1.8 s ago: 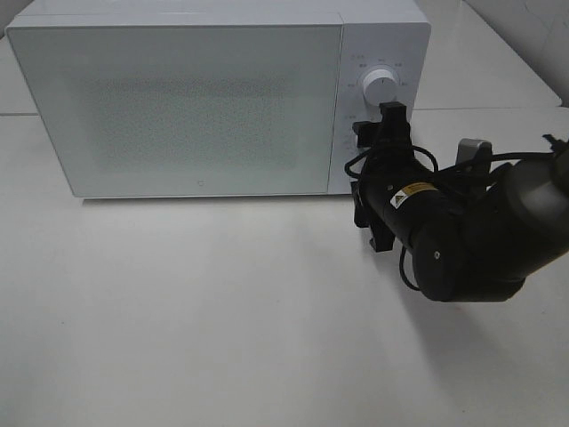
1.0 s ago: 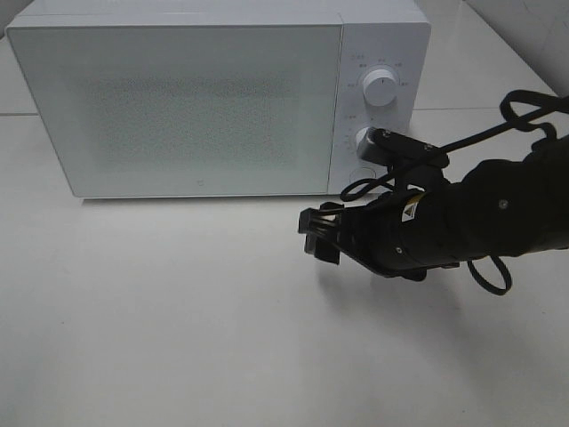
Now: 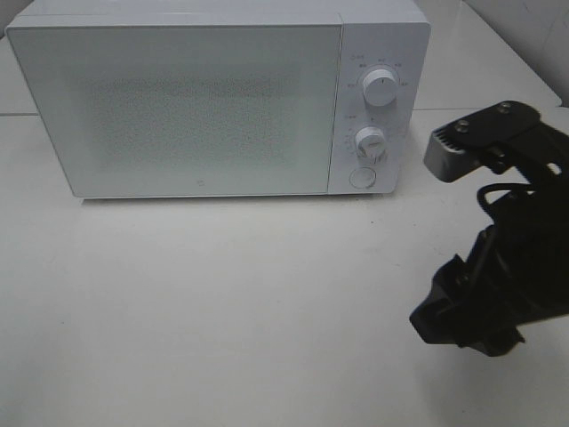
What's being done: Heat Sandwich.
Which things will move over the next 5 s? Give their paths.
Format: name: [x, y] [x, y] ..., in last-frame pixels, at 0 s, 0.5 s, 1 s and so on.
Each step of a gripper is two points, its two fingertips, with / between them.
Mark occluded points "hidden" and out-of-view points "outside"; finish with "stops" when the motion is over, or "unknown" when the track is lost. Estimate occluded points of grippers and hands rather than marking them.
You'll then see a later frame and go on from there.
black robot gripper: [440, 283]/[418, 322] [565, 322]/[546, 334] outside outside outside outside outside outside outside [562, 61]/[555, 80] [537, 100]/[530, 129]

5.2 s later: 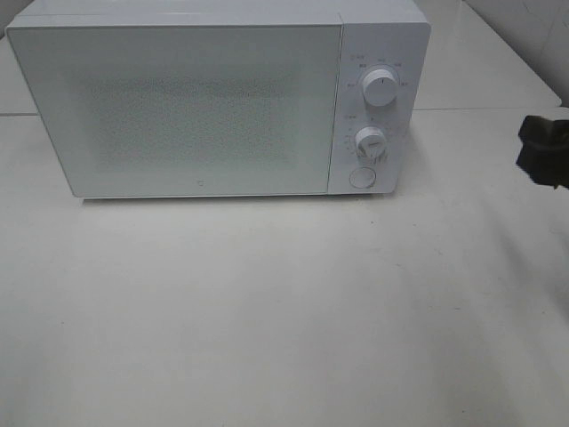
black robot gripper: [528, 119]/[520, 160] [450, 176]/[434, 216] [399, 191]/[378, 229] [381, 190]/[361, 224] [384, 176]/[373, 188] [403, 178]/[399, 206] [407, 193]/[407, 211] [395, 196]/[397, 204] [380, 187]/[381, 195] [365, 179]/[365, 186] [361, 177]/[361, 184]

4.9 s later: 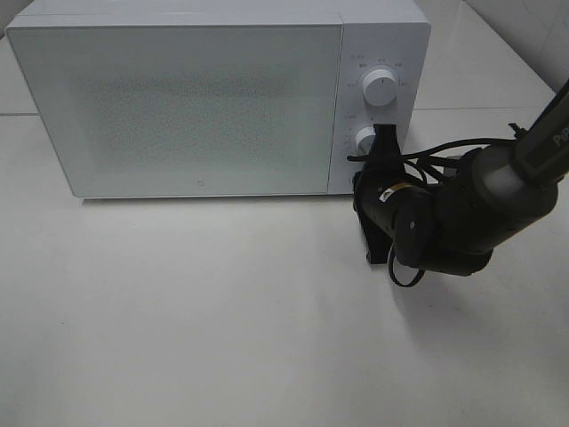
white microwave door: [187, 111] [187, 111] [187, 111] [148, 157] [115, 196] [101, 206] stops
black robot gripper: [361, 177]/[361, 184] [361, 176]/[361, 183] [359, 174]/[359, 181] [359, 174]/[359, 181] [358, 173]/[358, 181] [358, 173]/[358, 181] [357, 185]/[357, 192] [355, 200]/[356, 207] [346, 206]/[348, 214] [308, 180]/[311, 188] [290, 181]/[294, 192]

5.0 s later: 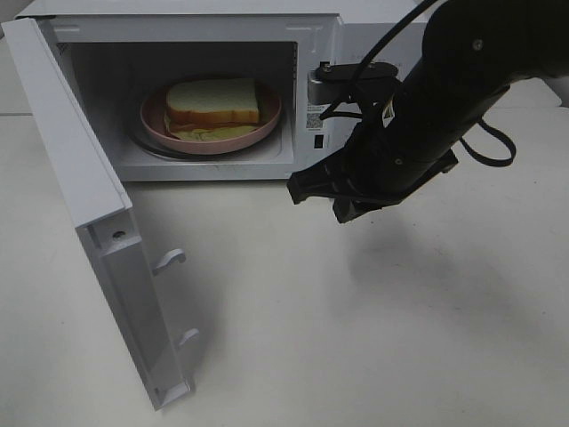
black robot gripper: [291, 184]/[295, 196] [313, 166]/[323, 181] [319, 154]/[334, 174] [307, 150]/[324, 176] [293, 146]/[314, 177] [264, 129]/[282, 163] [237, 119]/[251, 152] [220, 116]/[230, 148] [216, 119]/[223, 148] [217, 125]/[222, 148] [218, 133]/[220, 147]

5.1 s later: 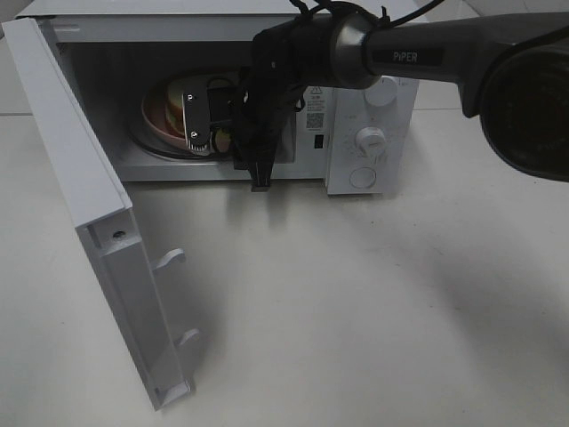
pink plate: [212, 112] [220, 106] [218, 120] [213, 130] [217, 140] [228, 152] [271, 167] [315, 182] [384, 216] [462, 238] [536, 206]
sandwich: [214, 107] [221, 104] [221, 118] [217, 128] [221, 139] [233, 152] [276, 167] [320, 182] [391, 219] [474, 242] [538, 208]
black robot gripper: [219, 136]/[220, 147] [226, 136]/[227, 145] [231, 142]/[233, 151] [239, 149]/[243, 157] [253, 160]/[258, 169] [276, 173]/[280, 183] [330, 191]/[335, 202] [384, 209]/[389, 222] [471, 251]/[477, 265] [553, 283]/[558, 299] [567, 254]/[567, 267]

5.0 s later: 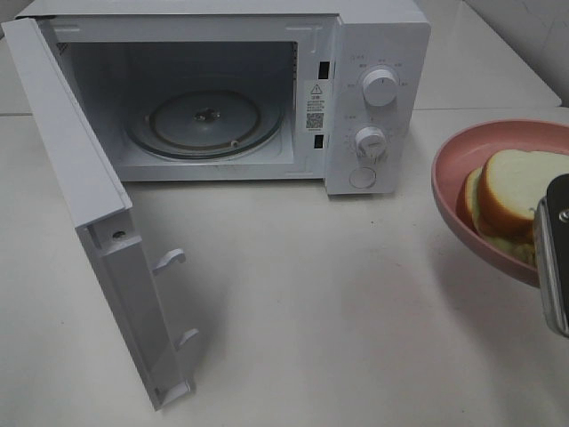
pink plate: [536, 206] [553, 201] [551, 215] [555, 221] [564, 235] [565, 251] [565, 255] stops
sandwich: [538, 208] [557, 199] [560, 215] [563, 220] hidden hidden hidden hidden [567, 251] stops
black robot gripper: [567, 254]/[567, 267] [567, 249]/[567, 263] [544, 254]/[542, 269] [529, 250]/[525, 263] [541, 253]/[534, 264] [541, 261]/[533, 271] [539, 262]/[526, 279] [538, 262]/[517, 286] [540, 258]/[512, 287] [553, 238]/[521, 261] [560, 223]/[527, 241]

